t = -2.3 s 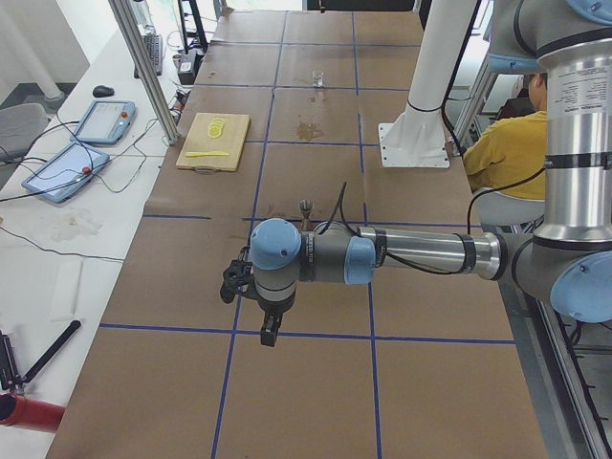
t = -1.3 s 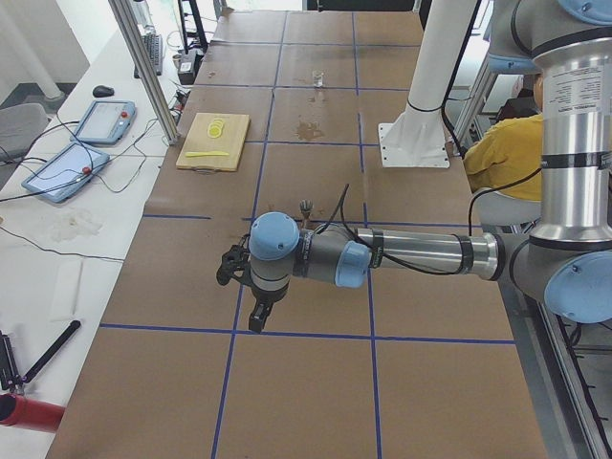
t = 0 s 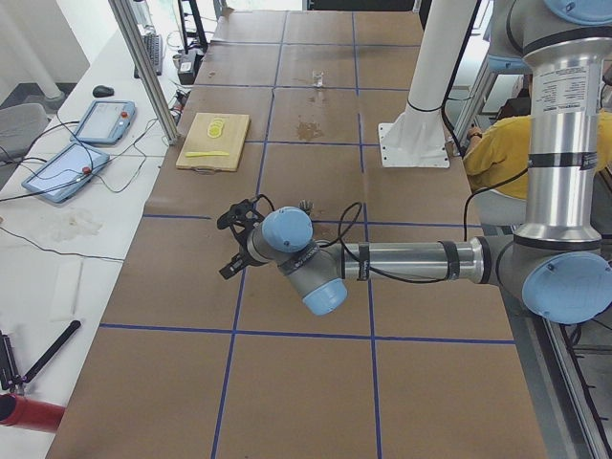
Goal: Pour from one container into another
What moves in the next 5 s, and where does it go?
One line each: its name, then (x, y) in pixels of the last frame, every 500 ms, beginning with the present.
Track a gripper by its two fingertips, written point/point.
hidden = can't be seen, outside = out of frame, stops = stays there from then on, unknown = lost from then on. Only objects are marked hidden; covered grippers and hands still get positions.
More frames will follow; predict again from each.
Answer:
robot's left gripper: (229, 268)/(256, 247) (241, 234)/(262, 214) (256, 202)/(272, 182) (273, 201)/(285, 181) (287, 207)/(297, 187) (297, 216)/(305, 196) (302, 222)/(309, 202) (303, 225)/(310, 207) (302, 225)/(308, 207) (301, 224)/(306, 208) (301, 222)/(304, 211)

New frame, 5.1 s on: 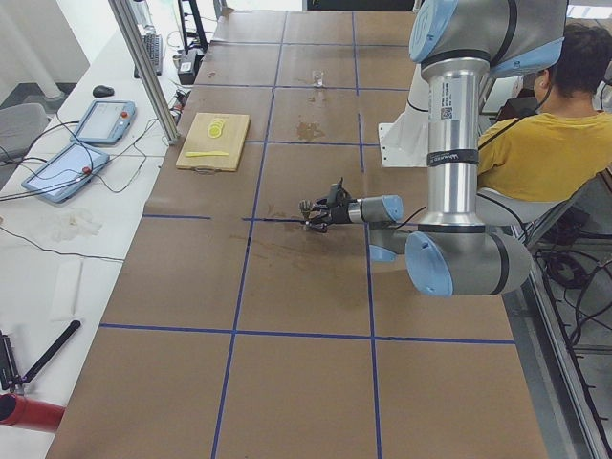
steel jigger: (306, 214) (305, 213) (305, 211) (307, 204) (312, 186) (315, 158) (314, 132) (312, 106) stops
robot's left gripper: (301, 222)/(304, 211) (301, 221)/(304, 212) (302, 217)/(303, 212) (302, 209)/(305, 205) (308, 194)/(311, 190) (311, 169)/(316, 167) (311, 138)/(316, 138) (303, 118)/(308, 118) stops
robot's right gripper: (315, 6)/outside (315, 6)/outside (315, 6)/outside (315, 6)/outside (315, 6)/outside (315, 6)/outside (315, 6)/outside (310, 4)/outside (302, 3)/outside (303, 21)/(308, 14) (303, 38)/(308, 30)

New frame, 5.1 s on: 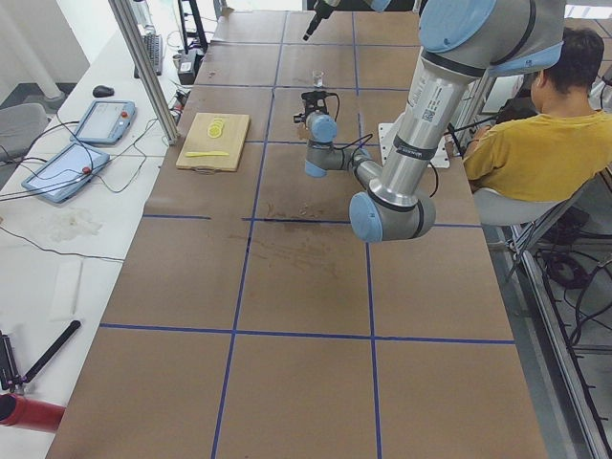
robot's right gripper: (303, 40)/(308, 32) (307, 56)/(311, 47) (309, 67)/(311, 57) (312, 74)/(314, 63) (313, 79)/(315, 68) (312, 86)/(315, 75) (312, 86)/(314, 76) (311, 85)/(313, 77) (310, 83)/(312, 78) (309, 79)/(310, 73) (309, 76)/(309, 69)

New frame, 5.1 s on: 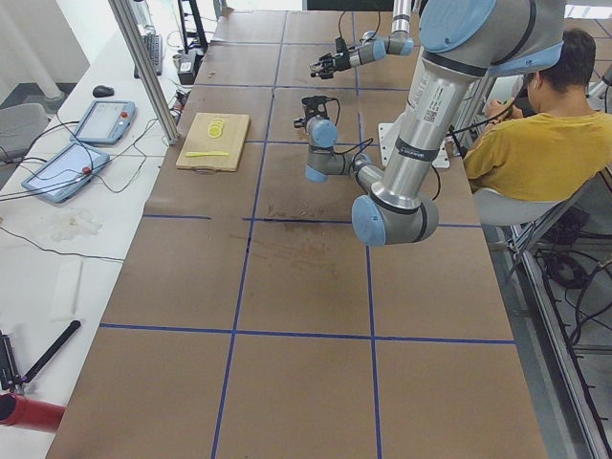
small clear glass cup: (315, 71) (309, 72) (303, 74) (301, 77) (304, 81) (307, 84) stops
robot's right gripper: (309, 75)/(309, 69) (304, 76)/(303, 68) (297, 79)/(295, 71) (291, 83)/(290, 74) (296, 88)/(294, 79) (298, 91)/(296, 80) stops

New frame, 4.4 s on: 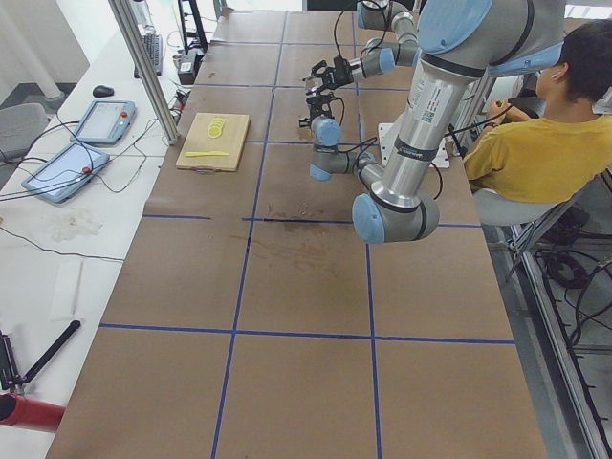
steel jigger: (318, 104) (318, 104) (318, 104) (318, 103) (318, 103) (318, 103) (316, 103) (315, 103) (314, 109) (312, 125) (310, 140)
small clear glass cup: (312, 84) (310, 83) (309, 81) (308, 80) (308, 76) (309, 72) (305, 69) (302, 65) stops
robot's left gripper: (311, 120)/(316, 119) (311, 119)/(316, 119) (311, 119)/(316, 118) (311, 119)/(316, 118) (311, 119)/(316, 118) (311, 119)/(316, 118) (311, 119)/(316, 119) (310, 119)/(315, 119) (304, 120)/(309, 119) (303, 128)/(308, 127) (302, 149)/(308, 149)
robot's right gripper: (303, 92)/(300, 80) (302, 90)/(299, 77) (301, 89)/(297, 76) (300, 88)/(297, 75) (301, 83)/(297, 71) (302, 80)/(298, 67) (297, 73)/(294, 61) (292, 69)/(290, 57) stops

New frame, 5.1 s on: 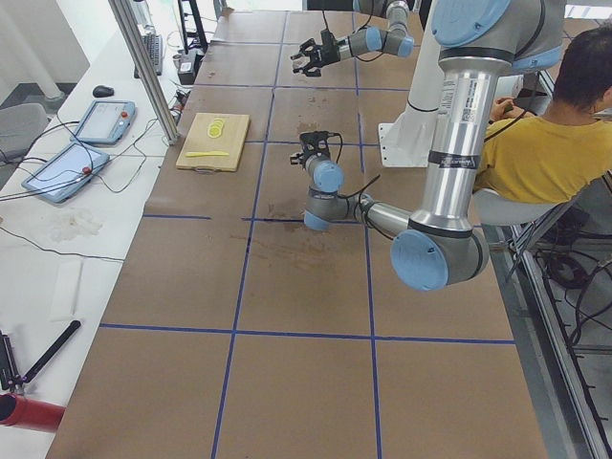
steel jigger: (310, 142) (310, 160) (310, 177) (311, 194) (312, 202) (314, 209) (314, 212) (316, 211) stops
robot's left gripper: (303, 154)/(308, 153) (313, 181)/(318, 180) (307, 195)/(312, 193) (310, 201)/(315, 198) (315, 206)/(319, 202) (312, 212)/(316, 208) (308, 216)/(312, 212) (311, 217)/(314, 213) (314, 213)/(317, 209) (318, 210)/(322, 206) (318, 212)/(321, 208)

